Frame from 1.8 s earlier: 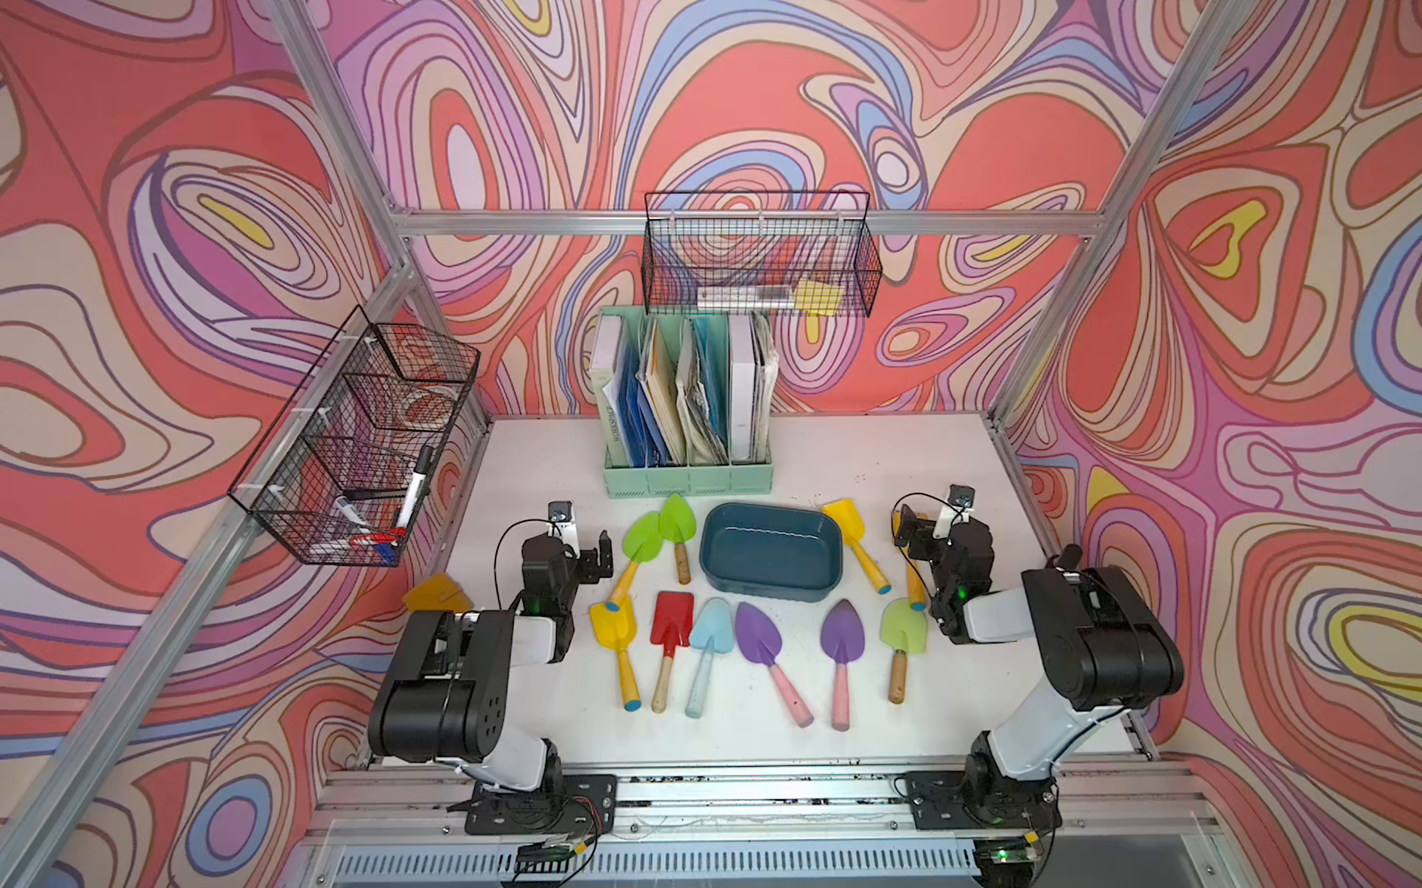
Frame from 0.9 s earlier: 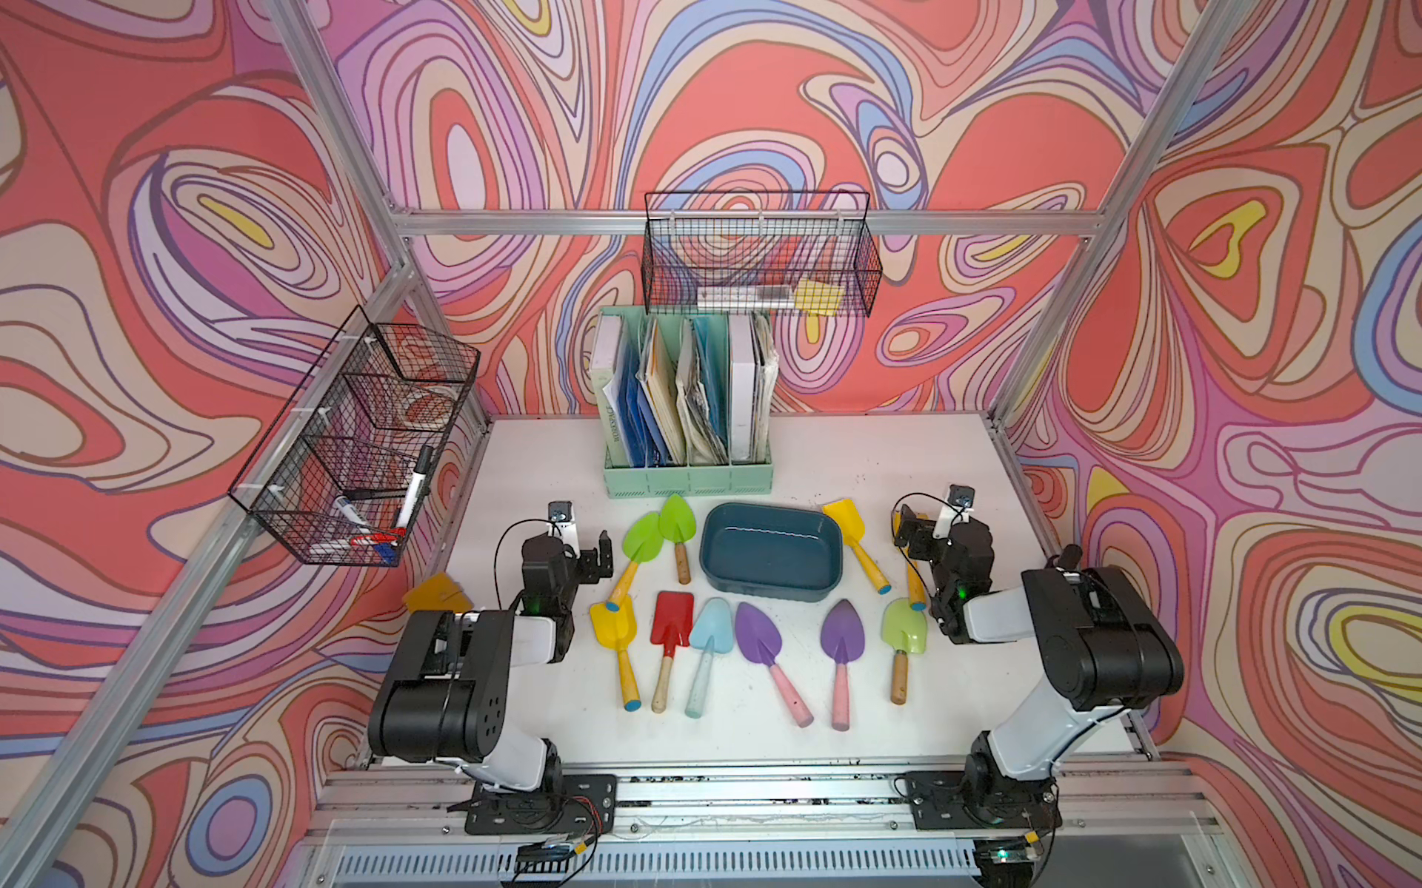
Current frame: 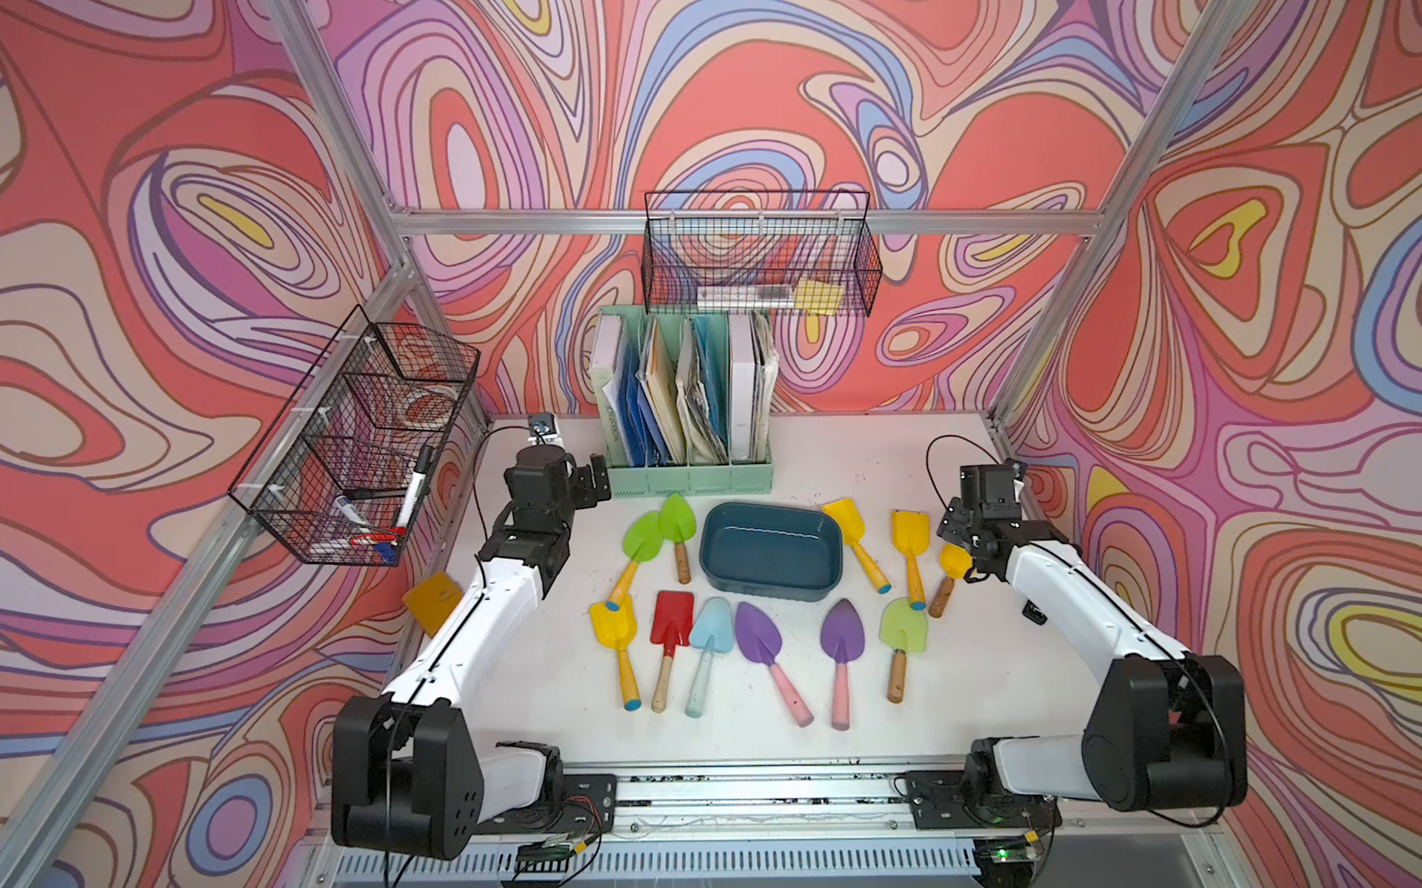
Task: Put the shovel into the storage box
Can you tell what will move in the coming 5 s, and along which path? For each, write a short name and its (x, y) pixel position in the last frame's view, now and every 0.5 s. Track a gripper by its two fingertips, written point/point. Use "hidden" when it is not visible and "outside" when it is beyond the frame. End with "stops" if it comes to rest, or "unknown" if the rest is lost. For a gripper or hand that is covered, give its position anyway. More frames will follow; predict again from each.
robot's left gripper: (538, 466)/(597, 459) (590, 515)/(648, 512) (648, 547)/(704, 539) (708, 589)/(756, 564) (757, 609)/(797, 575) (768, 615)/(804, 579) (763, 610)/(798, 574) (761, 605)/(798, 571) (747, 589)/(790, 559) (722, 574)/(772, 555) (711, 563)/(764, 552)
robot's right gripper: (959, 520)/(1006, 540) (953, 562)/(997, 587) (885, 533)/(923, 543) (814, 477)/(839, 462) (788, 497)/(804, 477) (784, 511)/(799, 489) (779, 522)/(790, 504) (783, 521)/(787, 515) (799, 524)/(802, 521) (824, 540)/(829, 538) (827, 549)/(832, 549)

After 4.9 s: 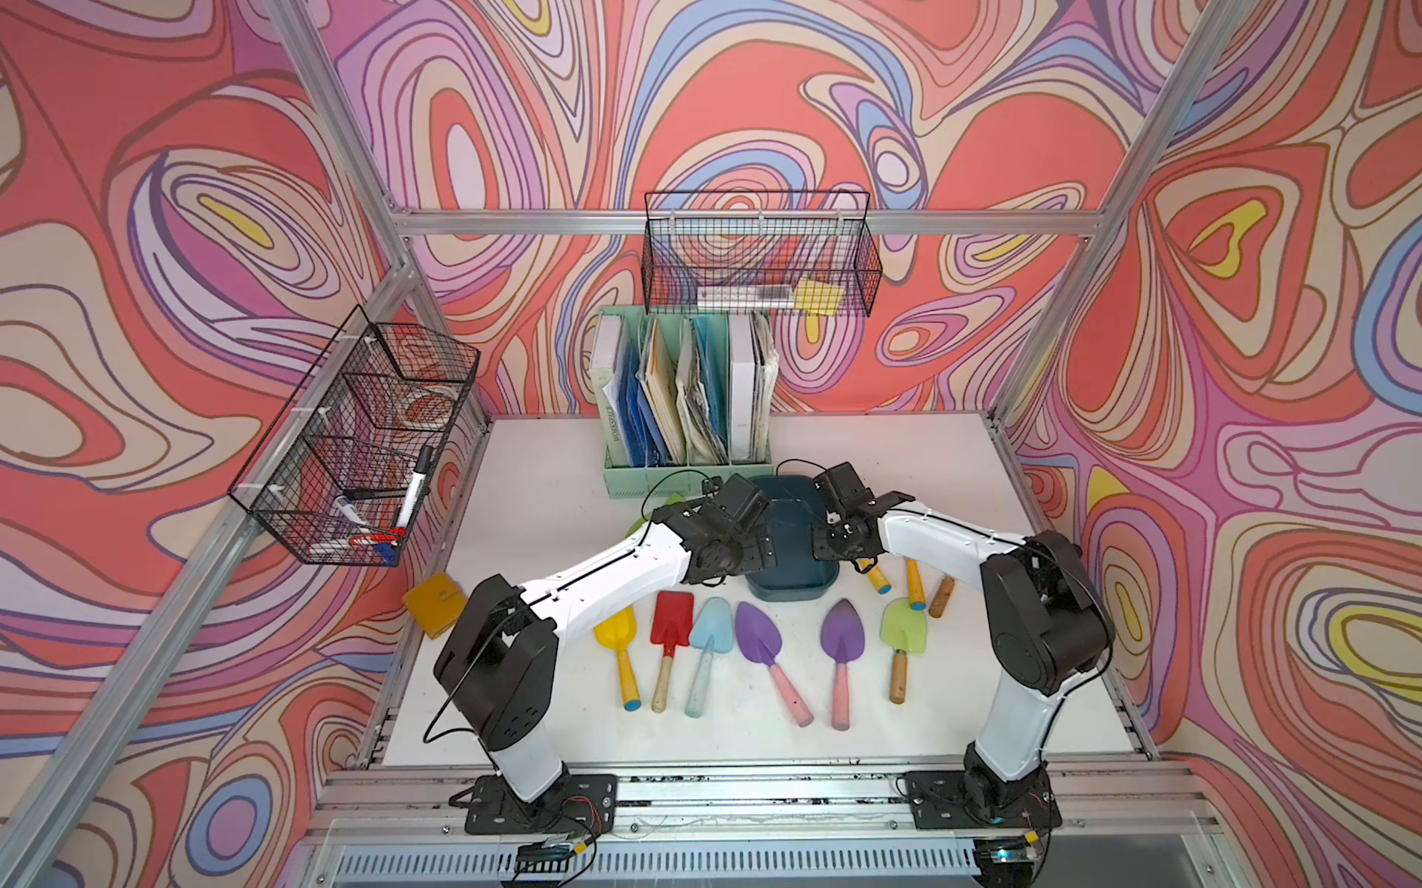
yellow shovel with wooden handle: (953, 571) (953, 571) (953, 571) (953, 571) (953, 571) (953, 571) (953, 571) hidden hidden (949, 557) (917, 521)
robot's left gripper: (713, 564)/(766, 553) (700, 560)/(755, 551) (697, 560)/(754, 551) (686, 537)/(745, 534) (677, 543)/(734, 539) (687, 549)/(743, 548) (689, 553)/(745, 552) (692, 557)/(748, 555) (701, 562)/(757, 563) (713, 552)/(770, 553) (760, 518)/(812, 518)
robot's right gripper: (826, 547)/(832, 547) (827, 551)/(832, 551) (812, 554)/(847, 553) (821, 510)/(870, 510) (926, 545)/(976, 562) (933, 582)/(976, 605) (927, 590)/(959, 609) (926, 598)/(949, 613) (928, 600)/(941, 609) (935, 590)/(949, 597) (909, 561)/(923, 565)

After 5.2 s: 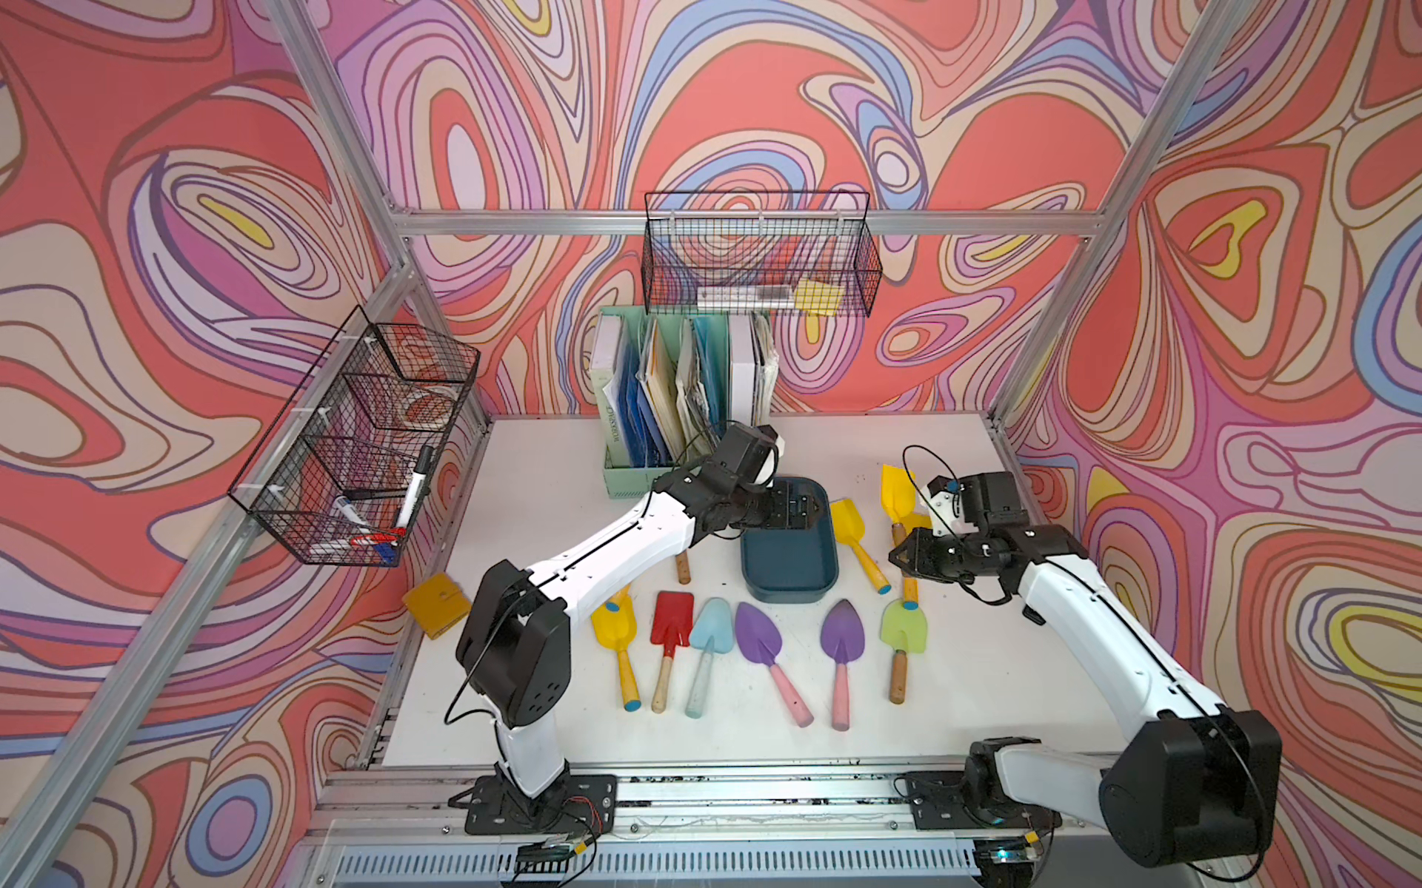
yellow shovel with wooden handle: (900, 508) (840, 515) (827, 517) (822, 515) (820, 517) (812, 528) (804, 537) stops
robot's left gripper: (773, 511)/(823, 510) (785, 486)/(822, 484) (783, 496)/(813, 494) (790, 502)/(807, 501) (801, 501)/(803, 500) (796, 508)/(799, 508) (784, 513)/(786, 513) (789, 514)/(791, 514) (787, 526)/(790, 526) (781, 521)/(802, 519) (772, 521)/(806, 519)
robot's right gripper: (891, 558)/(903, 561) (838, 560)/(852, 561) (824, 564)/(838, 564) (816, 560)/(830, 561) (810, 562)/(825, 563) (797, 557)/(833, 558) (819, 550)/(858, 551) (826, 560)/(865, 560) stops

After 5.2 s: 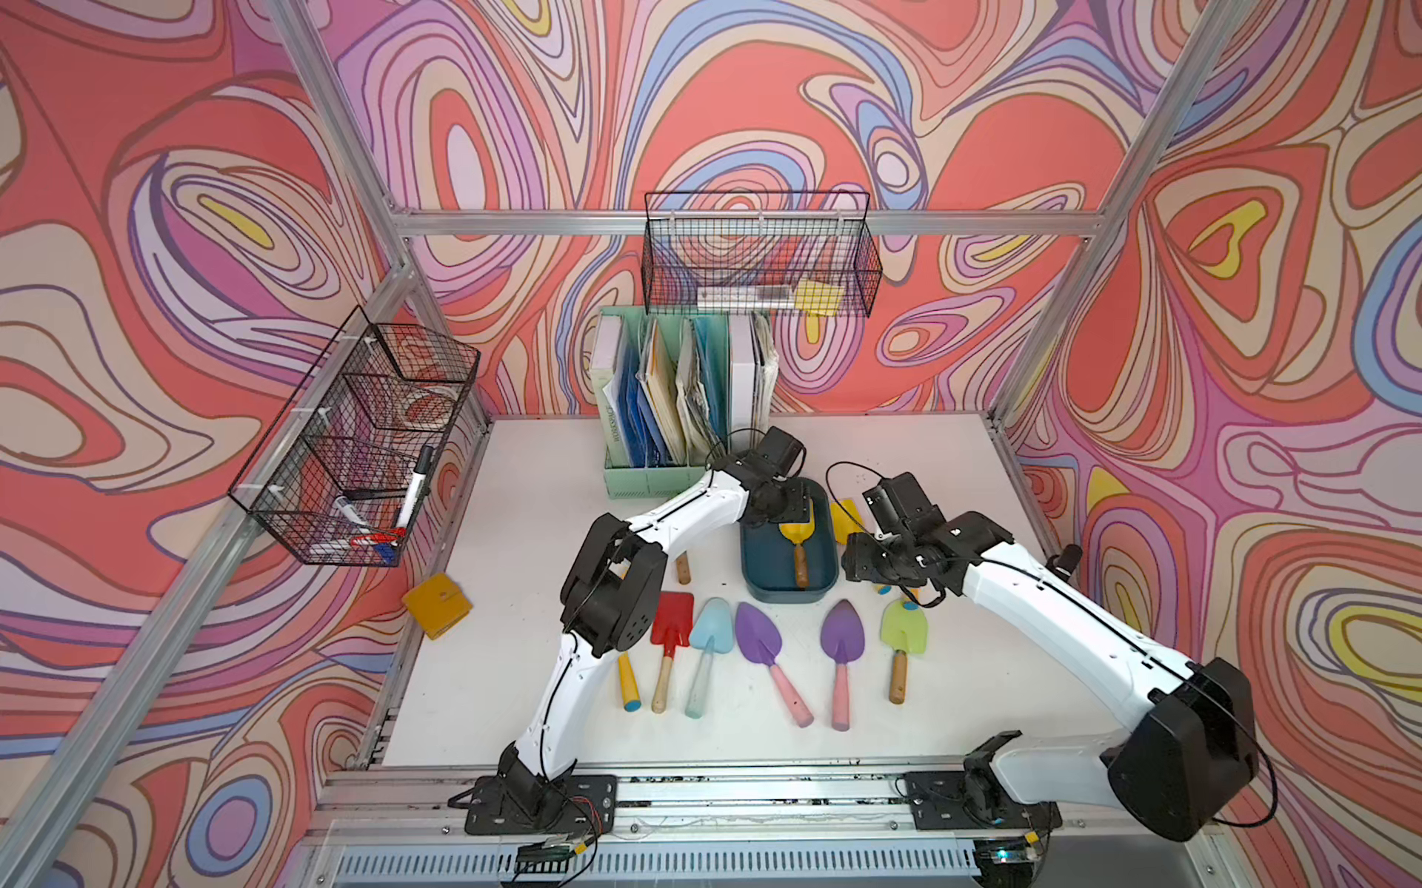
yellow shovel with blue-tipped handle: (911, 555) (911, 555) (911, 555) (910, 555) (895, 545) (873, 527) (858, 526) (850, 534) (845, 537) (837, 539) (809, 529)
robot's left gripper: (774, 512)/(809, 510) (776, 496)/(818, 495) (785, 518)/(826, 517) (789, 520)/(830, 519) (801, 519)/(840, 516) (818, 503)/(854, 501) (817, 509)/(843, 508) (820, 508)/(832, 507) (830, 505)/(831, 505) (820, 510)/(822, 510) (789, 496)/(791, 496)
robot's right gripper: (847, 562)/(886, 566) (897, 572)/(931, 584) (896, 578)/(919, 585) (897, 575)/(911, 579) (903, 560)/(917, 564) (873, 553)/(887, 554) (842, 553)/(856, 554) (839, 554)/(853, 555) (837, 554)/(851, 556) (826, 551)/(861, 554) (829, 550)/(866, 553)

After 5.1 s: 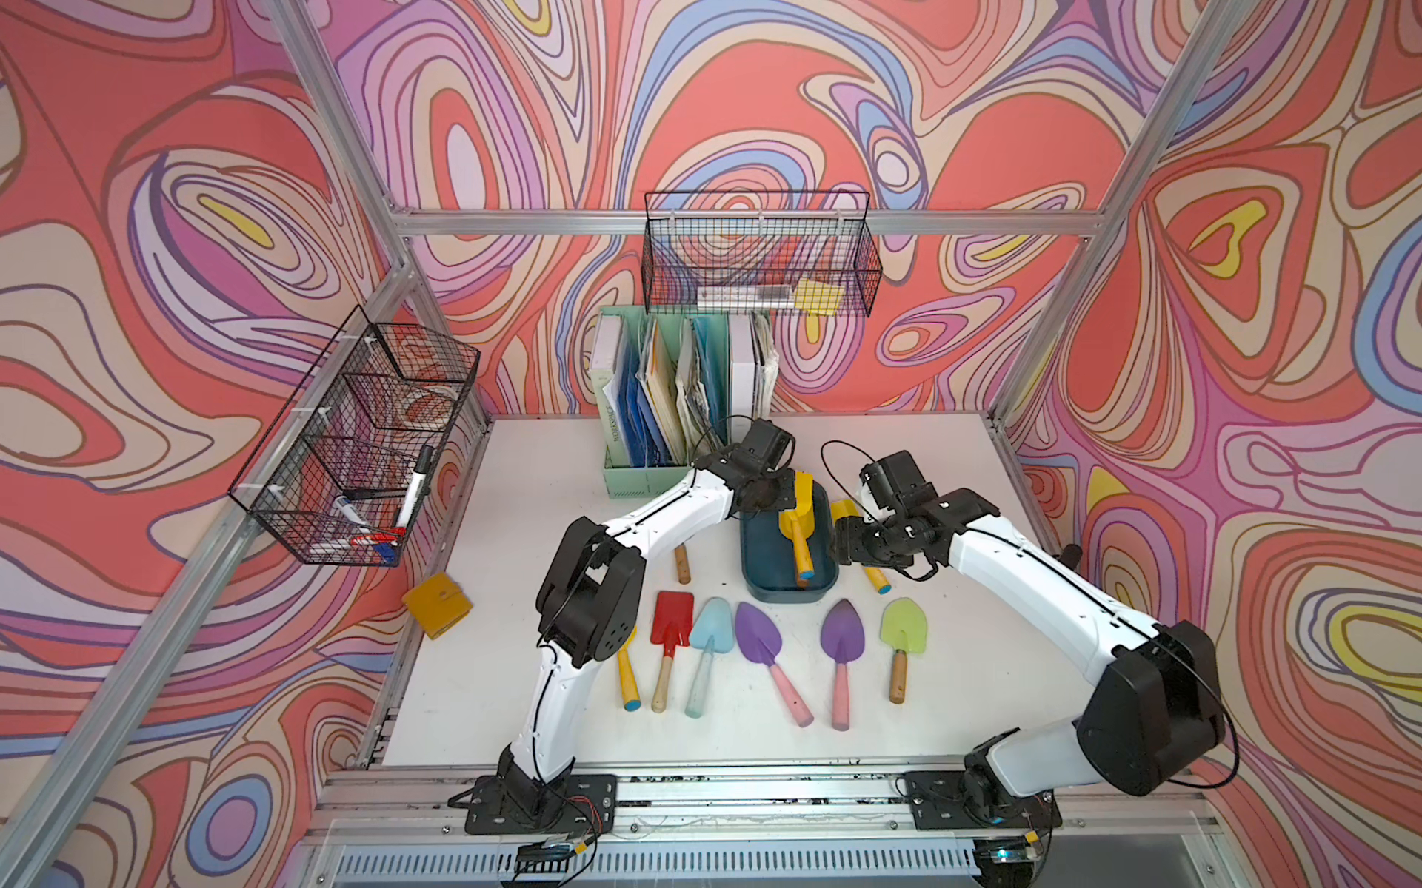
yellow shovel with blue-tipped handle: (802, 526) (789, 542) (785, 543) stops
yellow shovel with blue-tipped handle: (855, 544) (855, 544) (855, 544) (855, 544) (855, 544) (855, 544) (855, 544) (859, 538) (869, 520) (867, 509) (846, 511)
robot's left gripper: (784, 496)/(786, 496) (776, 520)/(778, 520) (776, 521)/(778, 521) (765, 520)/(790, 520) (763, 516)/(797, 516) (767, 506)/(802, 505) (766, 490)/(804, 489) (765, 492)/(807, 494) (759, 506)/(802, 509) (784, 512)/(825, 513) (797, 497)/(832, 494)
robot's right gripper: (830, 550)/(866, 553) (830, 551)/(866, 554) (830, 551)/(866, 554) (830, 552)/(866, 555) (835, 551)/(871, 554) (855, 555)/(892, 558) (859, 576)/(891, 576) (859, 582)/(885, 581) (865, 575)/(880, 575) (870, 551)/(885, 552) (836, 552)/(851, 552)

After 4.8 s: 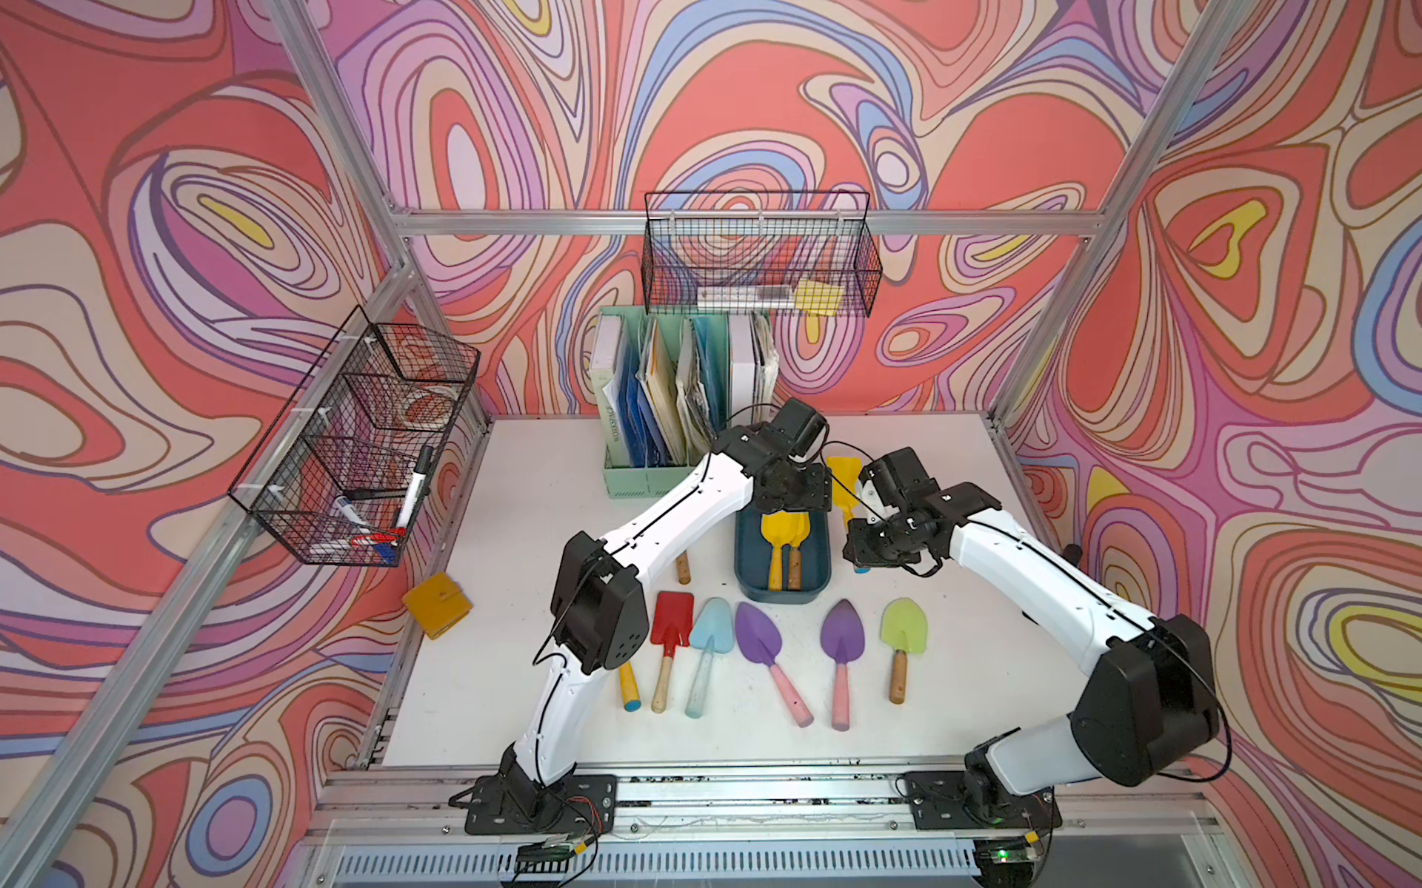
yellow shovel with blue-tipped handle: (851, 511) (840, 511) (838, 508) (820, 513) (802, 517) (782, 522) (772, 533) stops
robot's left gripper: (793, 502)/(831, 501) (805, 492)/(827, 490) (809, 491)/(824, 490) (816, 489)/(818, 489) (802, 494)/(804, 494) (764, 494)/(766, 494) (759, 508)/(761, 508) (758, 516)/(760, 517) (759, 522)/(761, 522) stops
robot's right gripper: (847, 554)/(862, 554) (831, 553)/(846, 554) (826, 551)/(840, 552) (824, 549)/(839, 551) (817, 548)/(847, 549) (821, 545)/(851, 546) (825, 551)/(855, 551) stops

